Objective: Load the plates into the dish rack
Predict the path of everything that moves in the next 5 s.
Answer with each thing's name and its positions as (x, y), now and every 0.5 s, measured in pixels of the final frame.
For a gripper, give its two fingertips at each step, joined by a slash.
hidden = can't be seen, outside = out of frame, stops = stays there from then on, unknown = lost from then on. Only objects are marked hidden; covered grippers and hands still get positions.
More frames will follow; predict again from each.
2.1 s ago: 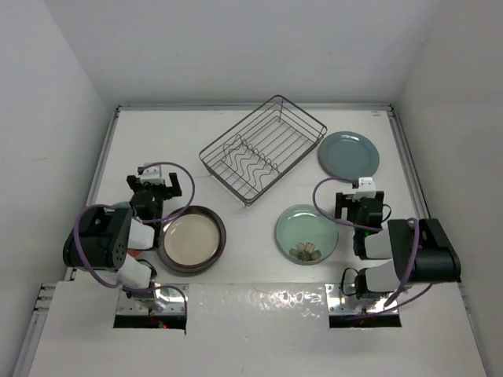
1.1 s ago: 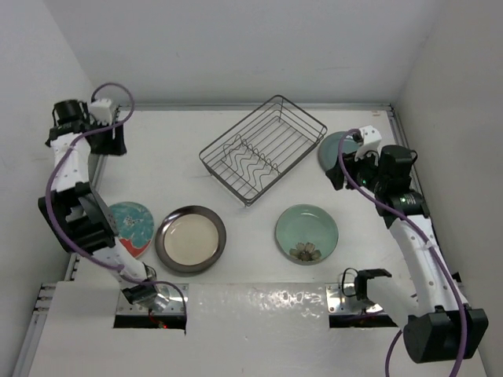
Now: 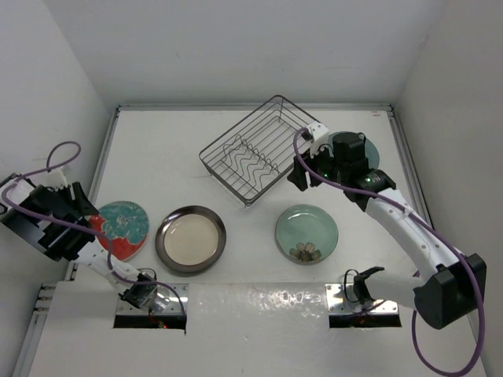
red and teal floral plate: (118, 231) (118, 231) (124, 229) (131, 222) (139, 196) (149, 162) (161, 148) (169, 128) (197, 114) (223, 119) (229, 128)
robot's left gripper: (87, 216)/(99, 212) (81, 225)/(96, 221) (96, 230)/(98, 229) (102, 218)/(103, 217) (116, 172)/(118, 172) (132, 143)/(134, 144) (153, 128)/(154, 129) (156, 110)/(157, 111) (187, 79)/(188, 80) (222, 87)/(223, 88) (228, 102)/(229, 103)
robot's right gripper: (289, 176)/(303, 166) (285, 174)/(299, 163) (284, 175)/(298, 164) (283, 175)/(297, 163) (284, 175)/(298, 163) (286, 175)/(301, 164) (291, 179)/(307, 168) (291, 180)/(307, 169) (291, 180)/(307, 169) (292, 186)/(308, 175) (296, 188)/(313, 177)

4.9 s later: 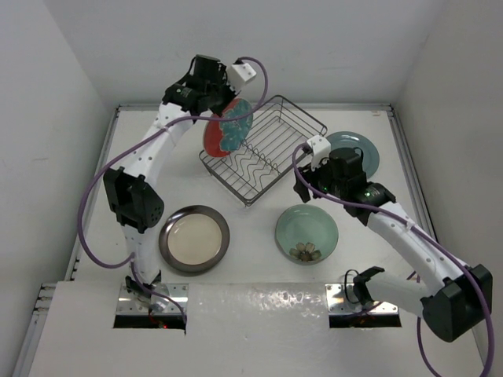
red and teal floral plate: (228, 127) (234, 132) (235, 139) stops
cream plate with brown rim: (194, 239) (194, 239) (194, 239) (194, 239) (194, 239) (194, 239) (194, 239) (189, 238) (171, 211) (157, 184) (142, 130)
robot's left gripper: (227, 102)/(228, 103) (232, 105)/(233, 107) (237, 115)/(239, 119) (214, 75)/(237, 94) (144, 189)/(162, 195) (152, 224)/(169, 231) (168, 219)/(177, 224) (176, 229)/(179, 230) (157, 192)/(158, 194) (143, 169)/(145, 170) (128, 128)/(130, 129)
robot's right gripper: (295, 187)/(312, 176) (297, 187)/(315, 176) (299, 190)/(318, 179) (298, 194)/(321, 184) (299, 199)/(323, 187) (296, 201)/(320, 188) (300, 203)/(324, 191) (303, 204)/(327, 193) (302, 200)/(327, 190) (306, 196)/(332, 187) (306, 197)/(333, 188)

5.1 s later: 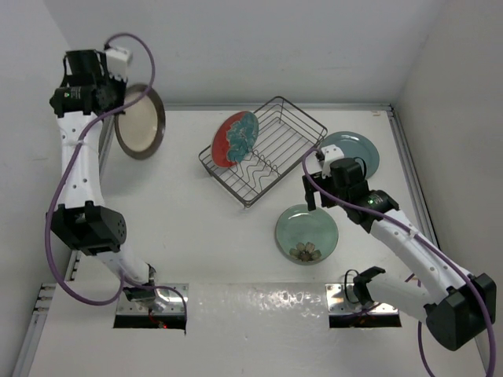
cream plate with brown rim: (139, 121) (186, 68) (231, 118) (239, 129) (239, 130) (241, 129) (246, 132) (250, 145) (248, 149) stops
light green flower plate: (307, 234) (307, 234) (307, 234) (307, 234) (307, 234) (307, 234) (307, 234) (307, 234) (307, 234) (305, 234) (284, 239)
robot's left gripper: (121, 104)/(124, 104) (165, 47)/(167, 48) (225, 88)/(227, 89) (240, 101)/(241, 102) (241, 104)/(242, 105) (245, 103)/(246, 105) (248, 106)/(249, 107) (253, 121)/(254, 123) (245, 115)/(256, 128) (245, 85)/(266, 105) (260, 121)/(273, 141)
robot's right gripper: (307, 197)/(333, 188) (307, 198)/(333, 190) (308, 200)/(335, 194) (308, 204)/(334, 198) (310, 207)/(337, 200) (310, 207)/(337, 201) (310, 209)/(336, 202) (309, 209)/(336, 202) (310, 230)/(336, 226) (322, 236)/(343, 237) (312, 236)/(313, 236)

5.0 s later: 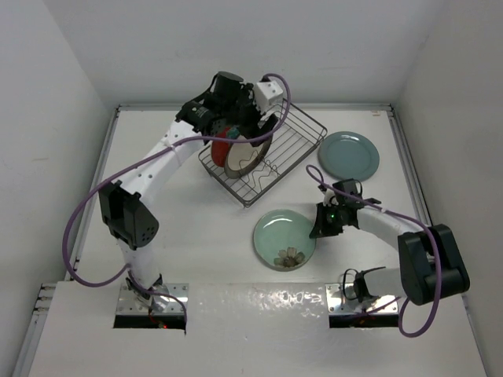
light green flower plate: (284, 240) (285, 236) (286, 237) (287, 236) (289, 234) (293, 229) (298, 213) (295, 156) (257, 140) (259, 148) (257, 159)
robot's left gripper: (259, 117)/(272, 137) (283, 174)/(285, 198) (293, 189)/(292, 213) (294, 195)/(291, 217) (289, 203)/(289, 208) (289, 212)/(289, 214) (291, 194)/(292, 195) (285, 136)/(286, 137) (250, 122)/(251, 124) (251, 132)/(252, 133) (246, 140)/(252, 148)
robot's right gripper: (312, 236)/(313, 236) (304, 209)/(304, 208) (305, 214)/(306, 213) (306, 213)/(306, 213) (307, 210)/(307, 209) (307, 211)/(308, 210) (318, 196)/(344, 189) (344, 178)/(375, 178) (335, 179)/(366, 177) (334, 182)/(364, 179) (330, 189)/(358, 193)

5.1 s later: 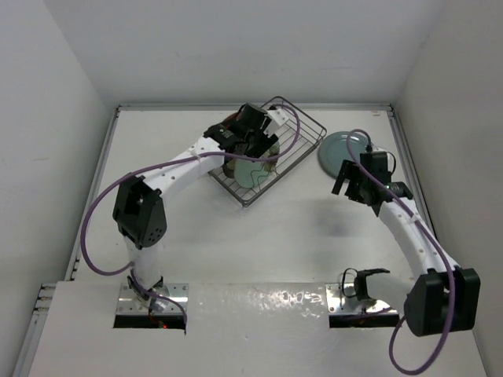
plain blue-grey plate: (348, 157) (348, 157) (347, 155) (347, 158) (344, 169) (333, 189) (322, 209) (320, 213) (310, 184) (290, 141) (276, 135)
robot's left gripper: (244, 135)/(256, 149) (251, 120)/(270, 141) (256, 117)/(274, 140) (255, 114)/(274, 136) (279, 130)/(290, 154) (314, 150)/(318, 177) (323, 168)/(322, 194) (319, 197)/(319, 199) (308, 173)/(308, 176) (284, 119)/(286, 122) (262, 135)/(263, 138)
robot's right gripper: (336, 188)/(363, 197) (358, 180)/(369, 197) (361, 163)/(368, 177) (369, 175)/(369, 176) (372, 174)/(373, 175) (345, 185)/(346, 185) (335, 193)/(336, 193) (335, 189)/(336, 189) (368, 166)/(396, 169) (380, 166)/(408, 174) (379, 167)/(407, 175)

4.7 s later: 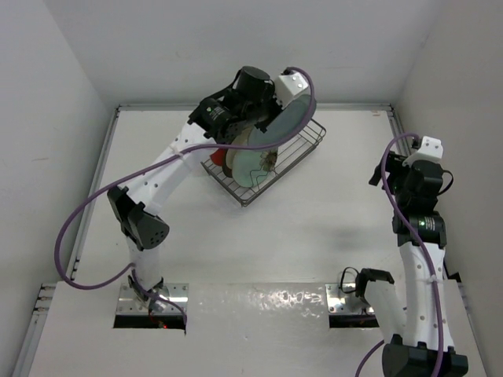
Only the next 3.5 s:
plain blue-grey plate: (281, 124) (272, 143) (268, 147) (266, 141) (264, 149) (263, 158) (261, 161) (259, 161)
robot's left gripper: (273, 112)/(275, 114) (262, 137)/(264, 139) (261, 132)/(263, 134) (260, 128)/(262, 130) (259, 136)/(261, 138) (260, 151)/(262, 153) (259, 83)/(283, 108) (154, 81)/(184, 93)
robot's right gripper: (379, 167)/(407, 175) (379, 168)/(407, 175) (377, 169)/(406, 177) (375, 172)/(404, 179) (373, 177)/(401, 183) (370, 177)/(398, 183) (363, 179)/(391, 185) (357, 188)/(385, 198)

